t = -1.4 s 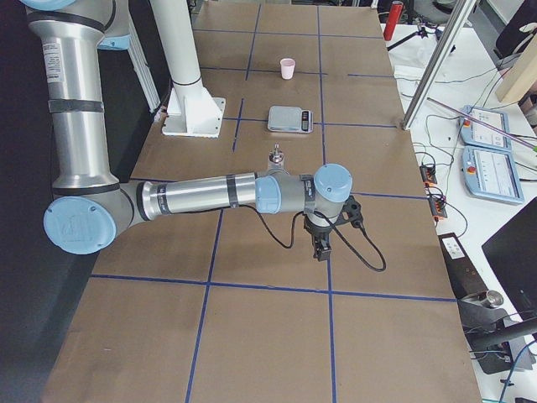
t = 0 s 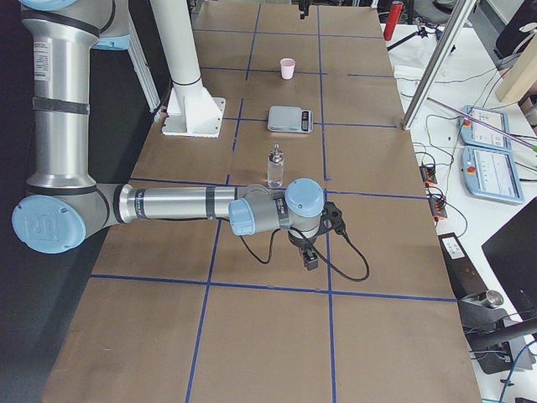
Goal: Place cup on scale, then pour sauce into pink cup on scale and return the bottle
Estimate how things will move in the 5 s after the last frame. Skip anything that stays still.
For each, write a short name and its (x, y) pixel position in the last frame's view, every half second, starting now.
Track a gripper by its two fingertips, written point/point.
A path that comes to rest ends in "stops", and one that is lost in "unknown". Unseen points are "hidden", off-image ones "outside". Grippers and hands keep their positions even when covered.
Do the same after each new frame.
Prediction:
pink cup: (287, 68) (287, 68) (287, 68) (286, 68) (285, 69) (289, 77) (294, 87) (289, 99) (287, 105) stops
robot's left gripper: (302, 27)/(299, 31) (290, 52)/(287, 57) (288, 55)/(286, 61) (286, 60)/(285, 66) (284, 67)/(283, 69) (290, 68)/(290, 68) (292, 85)/(292, 85) (284, 100)/(284, 100) (284, 102)/(284, 103) stops
robot's right gripper: (296, 236)/(307, 262) (294, 228)/(306, 254) (294, 227)/(305, 253) (294, 227)/(305, 253) (294, 227)/(305, 253) (296, 224)/(308, 250) (299, 216)/(312, 241) (297, 212)/(308, 238) stops

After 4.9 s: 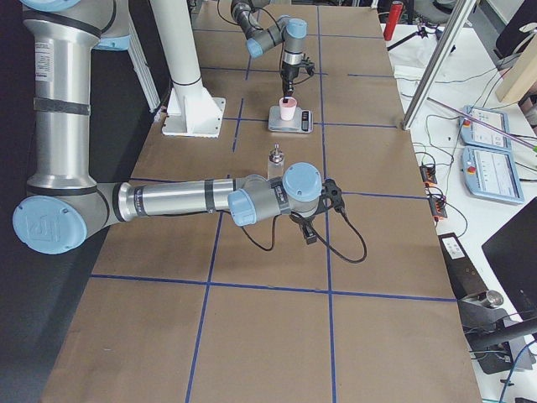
robot's left gripper: (285, 104)/(285, 105) (285, 97)/(286, 102) (302, 79)/(305, 83) (304, 73)/(307, 78) (307, 70)/(310, 74) (307, 69)/(310, 74) (313, 64)/(313, 70) (316, 61)/(316, 68) stops
robot's right gripper: (297, 210)/(307, 236) (298, 199)/(307, 225) (296, 160)/(300, 185) (277, 124)/(281, 148) (264, 126)/(267, 148) (250, 134)/(252, 154) (249, 144)/(249, 162) (258, 147)/(259, 164) (261, 155)/(262, 173) (262, 158)/(263, 176) (262, 162)/(263, 179)

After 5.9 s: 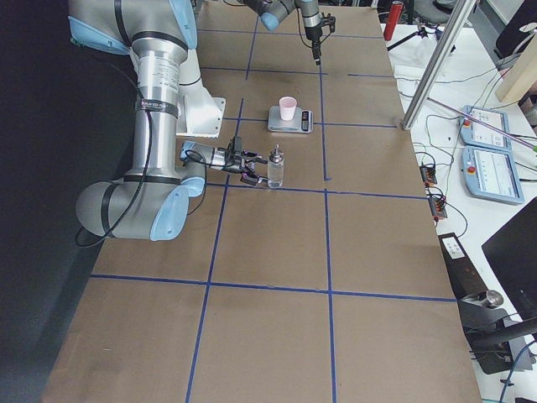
clear glass sauce bottle: (275, 169) (276, 169) (276, 169) (276, 169) (277, 168) (278, 165) (281, 152) (287, 140) (293, 129) (298, 119) (299, 120)
robot's left gripper: (318, 58)/(318, 66) (318, 58)/(318, 66) (318, 58)/(318, 66) (319, 57)/(318, 65) (319, 57)/(318, 65) (319, 57)/(318, 65) (318, 57)/(318, 65) (318, 54)/(318, 62) (319, 52)/(319, 59) (321, 46)/(321, 54) (324, 38)/(323, 47)
robot's right gripper: (268, 164)/(269, 180) (271, 166)/(271, 182) (273, 162)/(273, 178) (276, 163)/(278, 179) (282, 163)/(284, 180) (285, 163)/(286, 175) (288, 148)/(290, 159) (297, 132)/(299, 141) (304, 120)/(307, 127) (304, 120)/(307, 125) (303, 125)/(308, 125)

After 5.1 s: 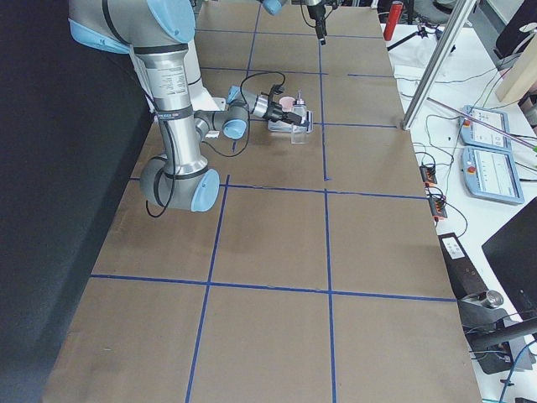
clear glass sauce bottle: (299, 120) (297, 122) (296, 123) (295, 122) (295, 120) (297, 117) (298, 114) (297, 115) (291, 115) (288, 120) (289, 133)
robot's right gripper: (303, 127)/(308, 125) (301, 129)/(307, 124) (299, 130)/(305, 124) (299, 129)/(305, 120) (299, 126)/(306, 116) (302, 124)/(308, 112) (302, 121)/(308, 108) (301, 121)/(307, 109) (296, 123)/(301, 116) (291, 114)/(294, 118) (292, 118)/(292, 128)

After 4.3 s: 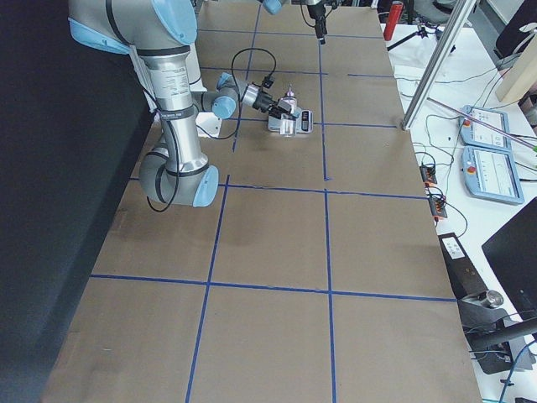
clear glass sauce bottle: (288, 114) (288, 127) (289, 141) (290, 153) (290, 163) (290, 171) stops
robot's right gripper: (292, 118)/(296, 118) (292, 114)/(292, 122) (294, 131)/(293, 143) (299, 155)/(297, 167) (300, 167)/(298, 180) (299, 170)/(298, 182) (298, 169)/(296, 181) (295, 168)/(293, 181) (289, 165)/(287, 182) (280, 166)/(279, 183) (268, 176)/(268, 194)

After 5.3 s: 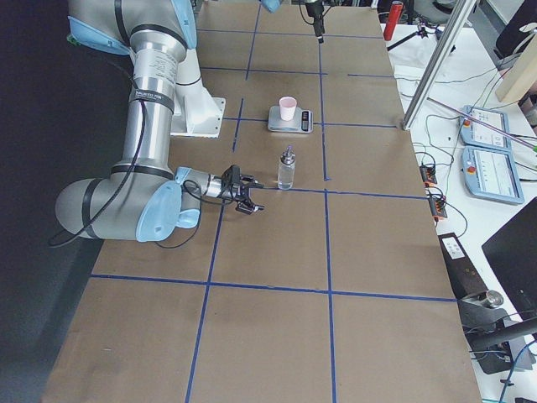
robot's left gripper: (322, 36)/(321, 45) (322, 36)/(320, 45) (327, 20)/(323, 29) outside/(332, 1) outside outside outside stops
robot's right gripper: (263, 193)/(263, 213) (260, 214)/(263, 235) (283, 224)/(286, 246) (321, 229)/(326, 255) (314, 240)/(318, 270) (310, 250)/(318, 279) (308, 249)/(318, 279) (300, 253)/(308, 283) (295, 254)/(303, 283) (295, 251)/(303, 281) (296, 249)/(304, 278)

